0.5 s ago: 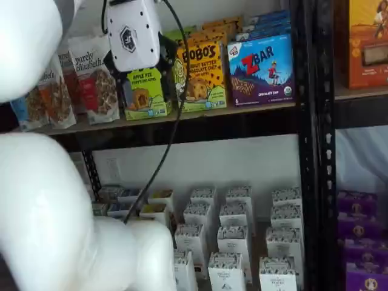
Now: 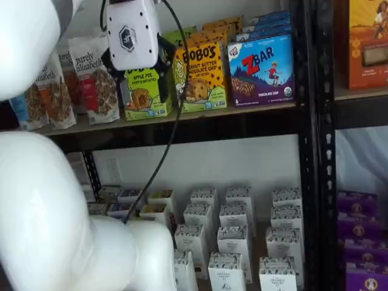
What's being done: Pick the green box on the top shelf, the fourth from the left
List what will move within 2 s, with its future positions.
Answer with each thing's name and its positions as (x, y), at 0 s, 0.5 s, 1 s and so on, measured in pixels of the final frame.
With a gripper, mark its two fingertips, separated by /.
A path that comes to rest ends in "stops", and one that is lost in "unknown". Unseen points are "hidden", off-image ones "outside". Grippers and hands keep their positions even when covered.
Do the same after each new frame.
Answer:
white gripper with black fingers: (126, 105)/(164, 102) (120, 96)/(158, 93) (116, 88)/(152, 85) (112, 83)/(146, 81) (112, 80)/(145, 77)

